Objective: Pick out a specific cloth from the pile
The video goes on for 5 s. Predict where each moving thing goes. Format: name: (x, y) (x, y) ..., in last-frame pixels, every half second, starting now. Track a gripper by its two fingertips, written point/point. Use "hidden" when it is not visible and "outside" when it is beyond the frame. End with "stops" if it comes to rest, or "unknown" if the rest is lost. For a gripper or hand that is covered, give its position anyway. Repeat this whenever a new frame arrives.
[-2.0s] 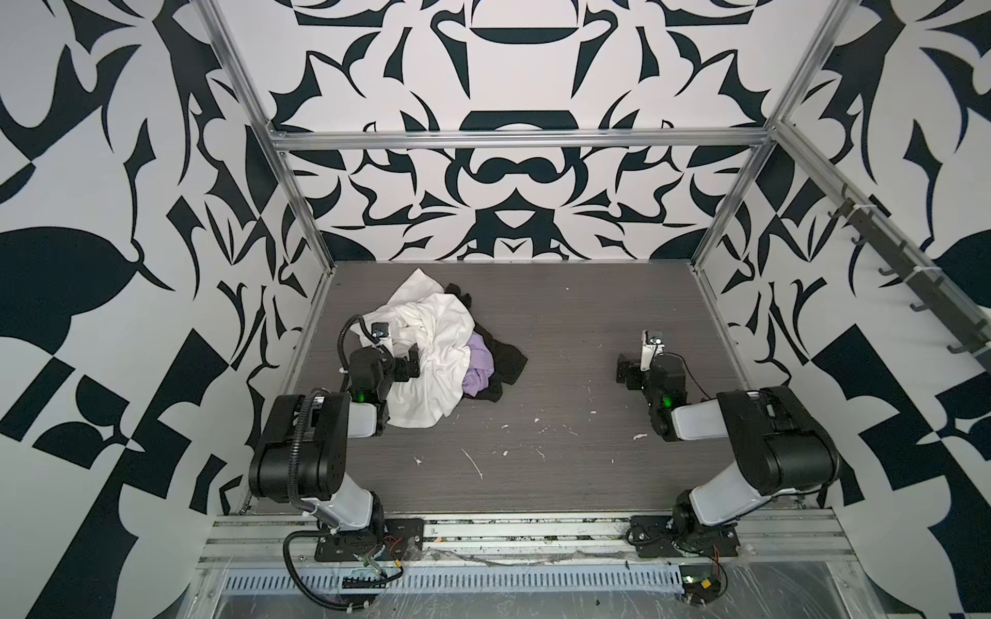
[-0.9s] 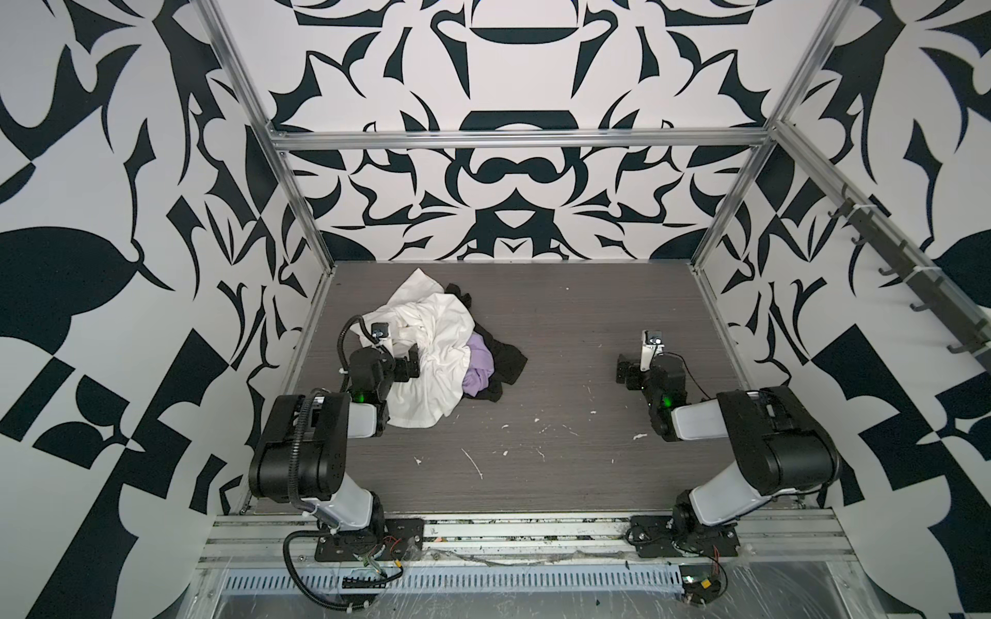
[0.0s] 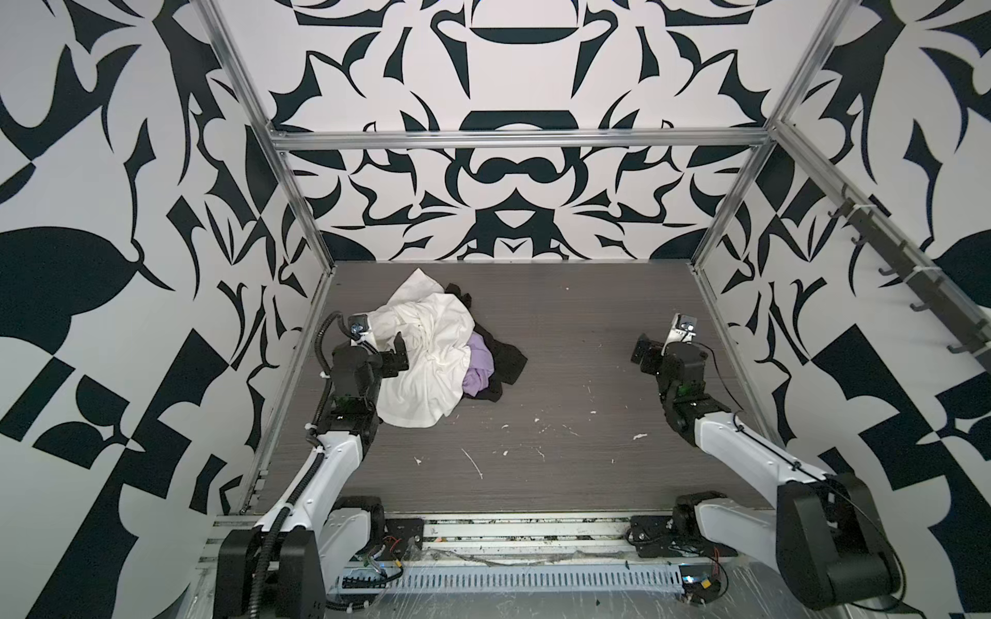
purple cloth: (475, 364) (475, 364) (475, 364) (475, 364) (475, 364) (475, 363) (471, 361) (465, 354) (463, 351) (464, 345) (465, 342)
robot's left gripper: (356, 339)/(399, 334) (382, 337)/(421, 327) (416, 352)/(450, 339) (428, 372)/(458, 357) (429, 376)/(459, 361) (428, 376)/(458, 361) (427, 373)/(457, 358) (421, 371)/(453, 356) (420, 370)/(452, 356) (419, 359)/(452, 345) (414, 357)/(447, 343)
robot's right gripper: (643, 336)/(684, 346) (586, 336)/(619, 344) (527, 354)/(551, 357) (488, 360)/(507, 361) (476, 363)/(491, 364) (477, 362)/(481, 362) (474, 357)/(476, 357) (463, 346)/(464, 346) (459, 341)/(460, 341) (460, 332)/(461, 332) (459, 330)/(461, 329)

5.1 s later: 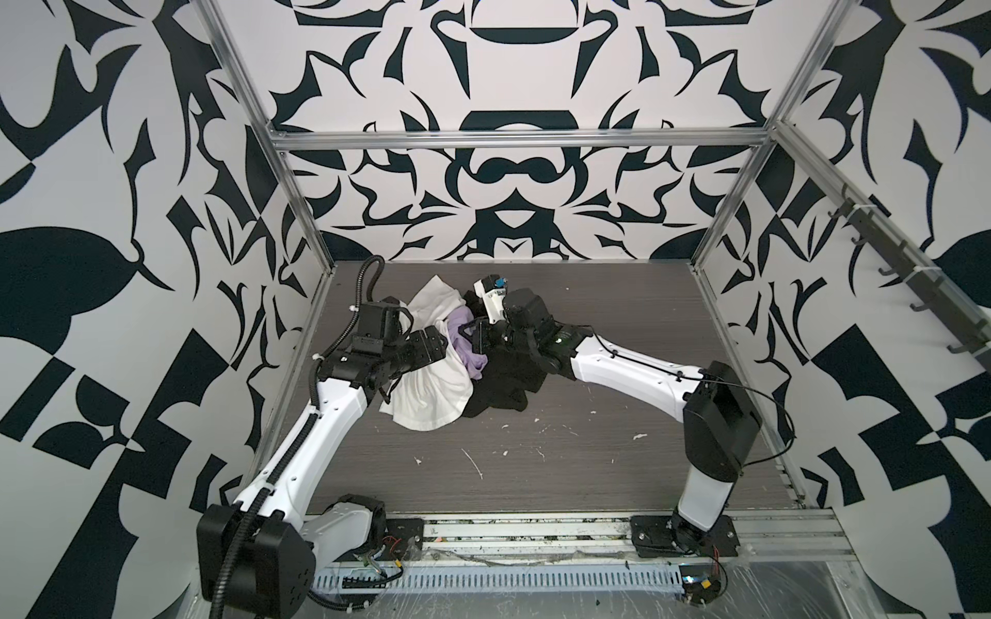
purple cloth: (465, 342) (464, 343) (462, 343) (461, 339) (463, 327) (466, 324) stops
white cloth: (426, 361) (426, 361) (427, 362) (433, 362) (441, 364) (440, 363) (442, 363) (443, 375) (441, 368) stops
robot's left gripper: (415, 355)/(446, 342) (424, 341)/(454, 329) (408, 349)/(433, 335) (398, 356)/(424, 339) (396, 355)/(423, 338) (400, 354)/(426, 337) (403, 353)/(429, 337) (409, 343)/(438, 334) (424, 349)/(452, 355) (430, 331)/(462, 347) (455, 325)/(482, 344)
robot's right gripper: (459, 330)/(461, 329) (460, 331)/(461, 331) (461, 331)/(463, 331) (461, 325)/(463, 324) (452, 305)/(454, 304) (455, 293)/(457, 292) (464, 280)/(465, 279) (470, 269)/(471, 268) (468, 275)/(469, 274) stops

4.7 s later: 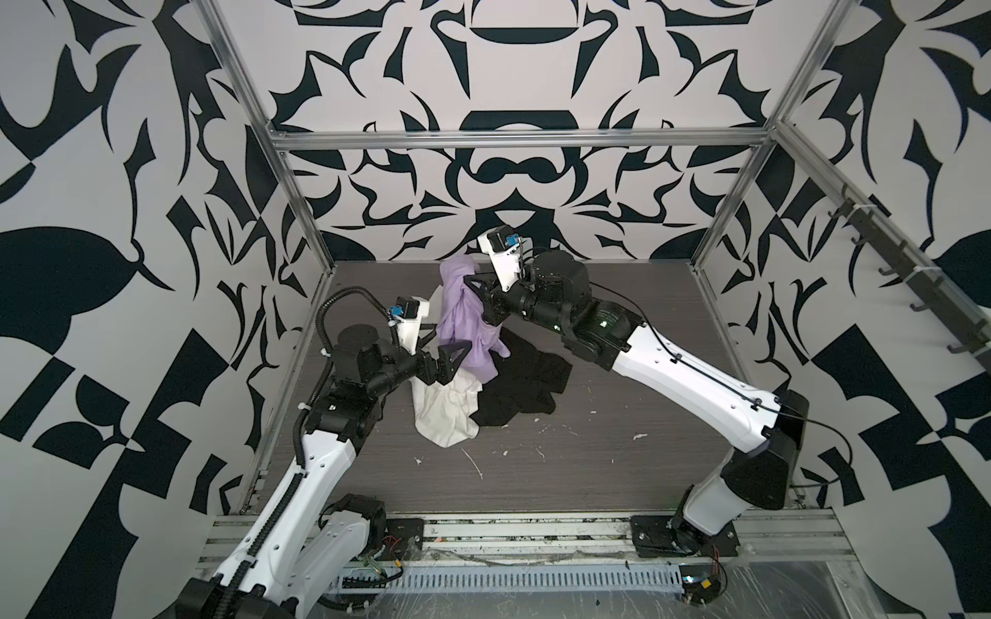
purple cloth: (469, 320) (472, 320) (475, 318) (488, 315) (512, 314) (540, 321) (568, 329) (600, 339) (636, 349) (662, 355) (658, 369)
robot's left gripper: (442, 328)/(471, 345) (459, 322)/(482, 337) (468, 324)/(474, 328) (483, 320)/(485, 321) (508, 317)/(509, 318) (540, 325)/(541, 327) (569, 333)/(570, 335) (597, 342)/(598, 344) (636, 349)/(637, 351) (672, 352)/(673, 354) (672, 362)/(673, 364)
robot's right gripper: (465, 279)/(466, 277) (465, 279)/(467, 277) (468, 276)/(470, 275) (473, 267)/(475, 266) (495, 260)/(497, 258) (526, 266)/(528, 265) (558, 277)/(560, 275) (598, 283)/(600, 282) (634, 291)/(636, 291) (671, 297)/(673, 296) (670, 309)/(673, 309)

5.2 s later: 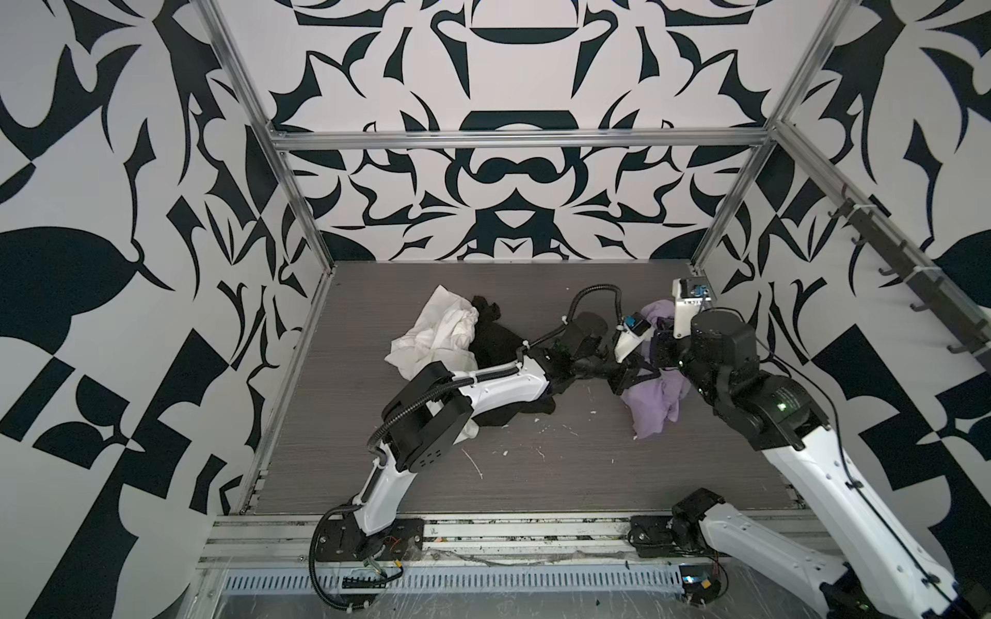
purple cloth: (657, 374) (639, 386) (628, 397) (618, 409) (615, 419) (621, 416) (625, 407) stops
robot's left gripper: (660, 373)/(661, 375) (633, 386)/(634, 388) (605, 391)/(618, 408) (591, 395)/(607, 416) (591, 395)/(607, 415) (591, 393)/(608, 413) (594, 391)/(610, 410) (609, 385)/(625, 404) (620, 383)/(634, 399) (629, 382)/(643, 397) (630, 392)/(647, 406)
robot's right gripper: (657, 320)/(659, 320) (628, 336)/(630, 336) (610, 345)/(612, 345) (599, 363)/(601, 363) (594, 375)/(595, 376) (603, 361)/(616, 366) (637, 356)/(641, 359) (624, 408)/(625, 408) (644, 394)/(645, 396) (655, 385)/(657, 387) (655, 388)/(657, 390)

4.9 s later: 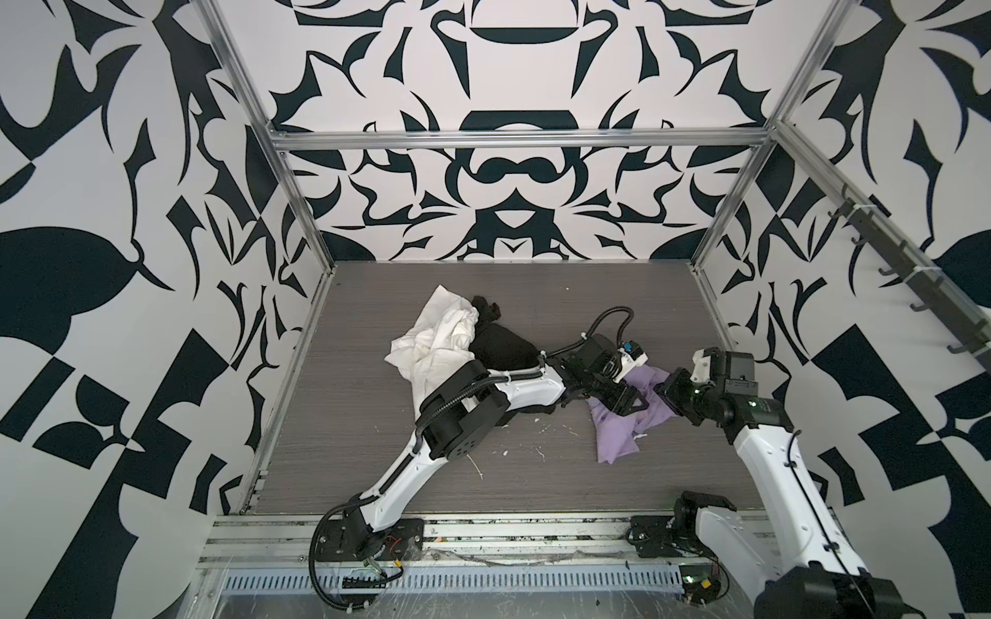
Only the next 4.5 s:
purple cloth: (629, 409) (626, 405) (626, 403) (625, 401) (624, 395) (631, 356) (638, 336) stops
robot's left gripper: (631, 393)/(647, 406) (619, 383)/(642, 401) (609, 365)/(636, 385) (561, 351)/(591, 370) (541, 354)/(575, 374) (533, 356)/(568, 376) (522, 352)/(558, 372) (415, 342)/(456, 347) (347, 361)/(385, 354) (370, 354)/(403, 351)
robot's right gripper: (655, 387)/(657, 389) (654, 385)/(657, 388) (648, 381)/(655, 389) (640, 398)/(654, 412) (608, 427)/(625, 445) (614, 374)/(632, 389) (623, 354)/(641, 368) (649, 367)/(673, 375) (642, 364)/(669, 366) (632, 363)/(659, 363)

